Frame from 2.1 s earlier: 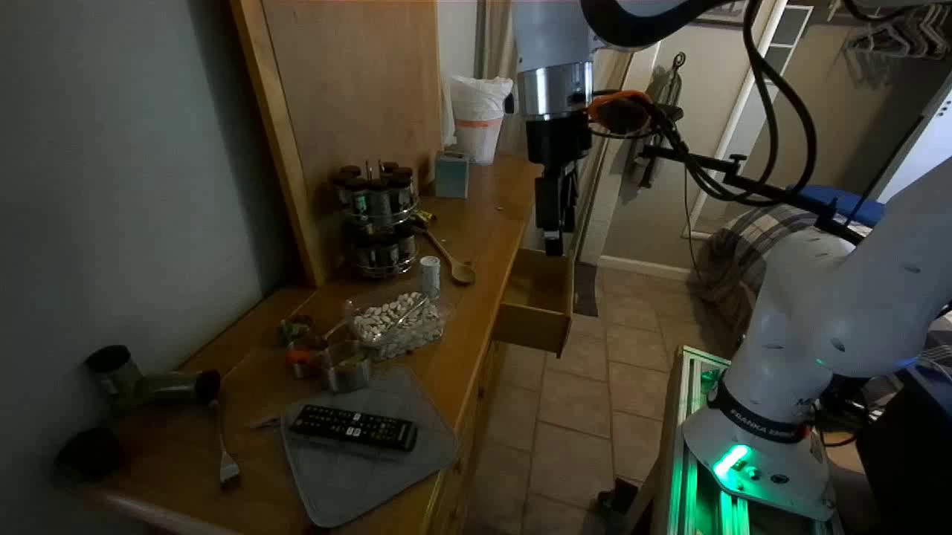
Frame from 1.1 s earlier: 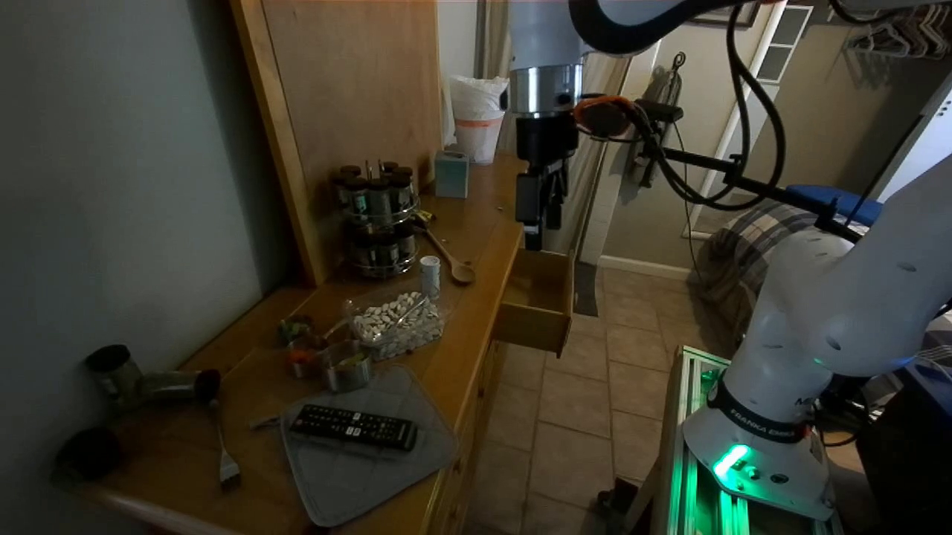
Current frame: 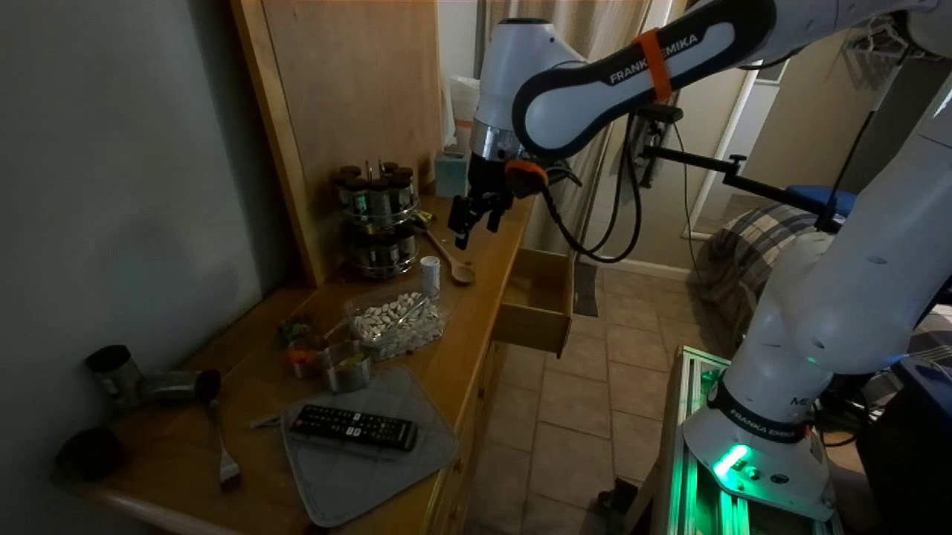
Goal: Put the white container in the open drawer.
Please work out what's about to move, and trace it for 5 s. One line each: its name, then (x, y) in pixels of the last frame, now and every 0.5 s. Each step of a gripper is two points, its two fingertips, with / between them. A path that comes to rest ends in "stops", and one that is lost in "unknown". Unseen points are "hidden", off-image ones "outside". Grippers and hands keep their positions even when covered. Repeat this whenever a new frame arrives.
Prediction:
small white cylindrical container: (430, 275) (430, 275) (430, 275) (430, 275) (430, 275) (438, 263) (451, 242) (464, 221) (495, 208) (527, 206) (543, 219)
gripper: (491, 229)/(462, 245) (485, 242)/(455, 256) (477, 253)/(447, 266) (465, 261)/(433, 273) (453, 259)/(419, 270) (445, 260)/(417, 268) (440, 264)/(424, 269) (465, 218)/(447, 222) (517, 170)/(499, 170) (541, 189)/(525, 188) (559, 219)/(544, 217)

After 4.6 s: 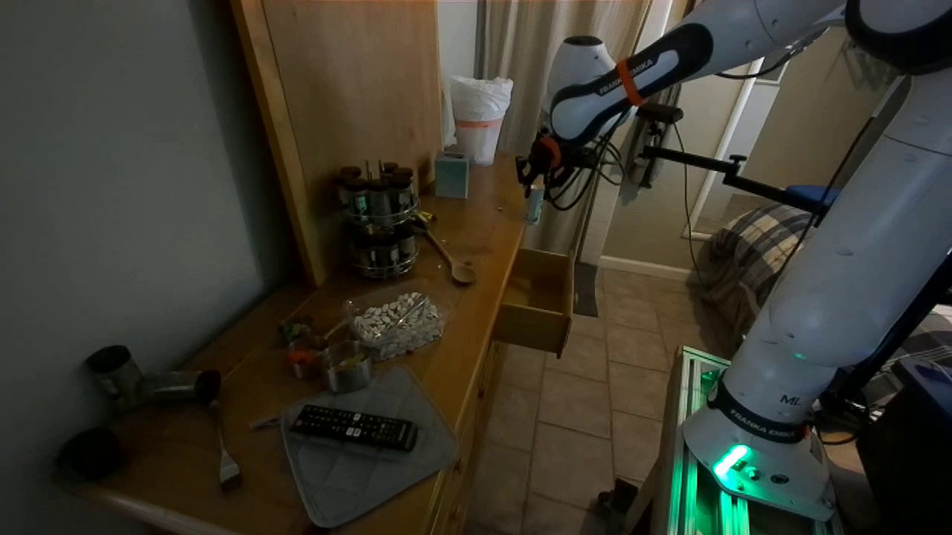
small white cylindrical container: (534, 205) (545, 223) (550, 239) (552, 253) (551, 270) (542, 288) (530, 298) stops
gripper: (544, 196)/(528, 195) (560, 219)/(544, 218) (560, 220)/(544, 219) (563, 243)/(548, 242) (559, 262)/(546, 264) (546, 284)/(535, 288) (534, 290)/(523, 294) (536, 289)/(522, 296) (542, 281)/(520, 291) (554, 259)/(531, 269) (563, 235)/(538, 245)

